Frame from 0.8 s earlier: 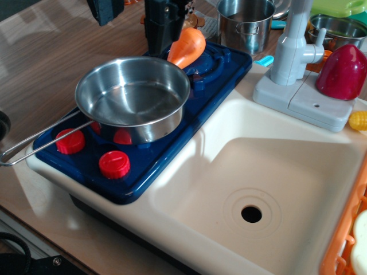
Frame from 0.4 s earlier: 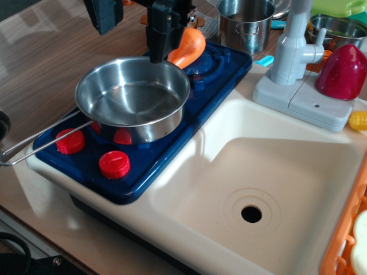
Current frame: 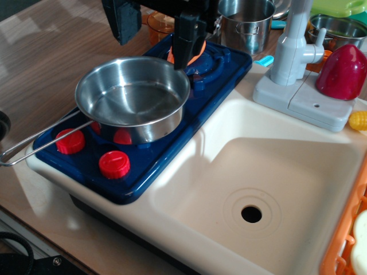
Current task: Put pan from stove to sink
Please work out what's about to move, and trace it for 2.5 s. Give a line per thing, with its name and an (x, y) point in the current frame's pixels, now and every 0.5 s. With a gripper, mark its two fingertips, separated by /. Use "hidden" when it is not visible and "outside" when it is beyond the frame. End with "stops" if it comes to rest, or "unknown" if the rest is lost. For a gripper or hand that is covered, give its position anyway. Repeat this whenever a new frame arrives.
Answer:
steel pan with wire handle: (130, 101) (130, 101) (126, 101) (128, 105) (197, 108) (249, 96)
black robot gripper: (122, 45)/(179, 69) (134, 88)/(191, 112) (142, 109)/(184, 128) (159, 124)/(182, 138) (244, 131)/(261, 140) (295, 119)/(313, 129)

